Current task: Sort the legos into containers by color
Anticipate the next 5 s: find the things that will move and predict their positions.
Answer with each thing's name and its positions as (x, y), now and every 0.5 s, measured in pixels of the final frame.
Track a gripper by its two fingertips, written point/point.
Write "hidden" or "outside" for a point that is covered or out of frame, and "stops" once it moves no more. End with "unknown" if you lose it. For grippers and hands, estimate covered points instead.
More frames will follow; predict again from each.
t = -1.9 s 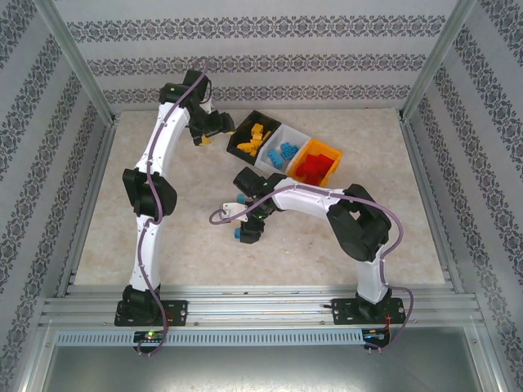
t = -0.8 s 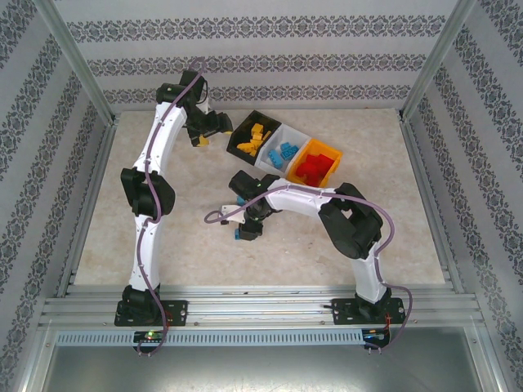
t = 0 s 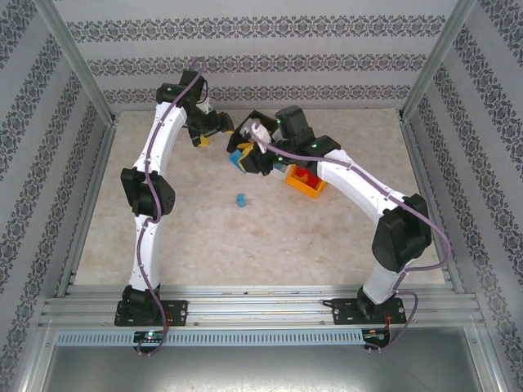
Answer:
long blue lego brick: (238, 161) (261, 115) (278, 125) (284, 142) (284, 145) (282, 145) stops
robot's left gripper: (209, 142)/(228, 133) (209, 142)/(228, 133) (210, 143)/(230, 135) (217, 157)/(237, 151) (214, 185)/(237, 180) (215, 190)/(238, 184) (220, 187)/(246, 183) (228, 197)/(252, 198) (232, 202)/(250, 203) (238, 203)/(244, 203) (242, 199)/(247, 198)
robot's right gripper: (239, 163)/(241, 159) (261, 114)/(265, 114) (280, 120)/(283, 123) (289, 137)/(291, 141) (287, 138)/(289, 143) (282, 129)/(290, 144) (281, 113)/(289, 125) (275, 102)/(291, 102) (291, 137)/(308, 132) (299, 148)/(321, 144) (314, 153)/(343, 155)

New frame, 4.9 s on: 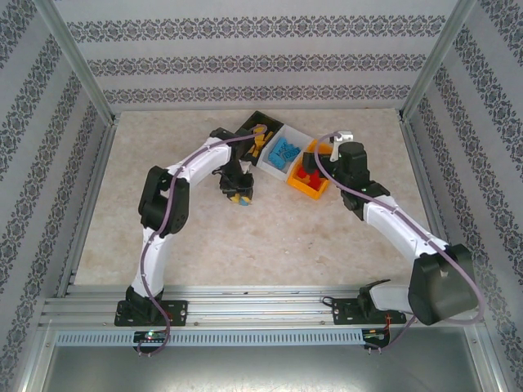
small blue lego brick: (243, 201) (257, 190) (288, 137) (299, 115) (296, 116) (292, 127) (291, 138) (291, 142) stops
robot's left gripper: (240, 201)/(246, 201) (255, 190)/(260, 189) (282, 141)/(286, 138) (297, 114)/(300, 109) (291, 117)/(294, 112) (288, 129)/(290, 124) (290, 140)/(292, 135) (289, 145)/(293, 136) (289, 145)/(293, 136) (268, 141)/(276, 132) (207, 114)/(230, 107)
robot's right gripper: (309, 154)/(337, 154) (348, 158)/(375, 171) (354, 171)/(377, 188) (347, 174)/(372, 189) (343, 174)/(369, 186) (342, 175)/(369, 186) (344, 181)/(371, 191) (345, 185)/(373, 195) (344, 185)/(372, 196) (338, 182)/(365, 192) (341, 159)/(368, 169)

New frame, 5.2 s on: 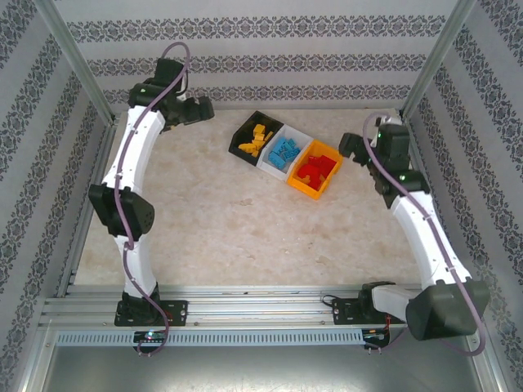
robot's left gripper: (178, 122)/(207, 114) (136, 172)/(166, 159) (131, 215)/(160, 203) (130, 209)/(158, 198) (137, 195)/(164, 188) (145, 185)/(172, 180) (145, 186)/(172, 182) (148, 193)/(175, 190) (149, 182)/(177, 180) stops
robot's right gripper: (349, 140)/(379, 149) (367, 149)/(400, 156) (356, 187)/(385, 193) (341, 182)/(367, 184) (338, 176)/(364, 178) (335, 172)/(361, 174) (334, 171)/(360, 172) (331, 173)/(356, 172) (334, 182)/(360, 180) (336, 177)/(364, 176) (337, 176)/(365, 176)

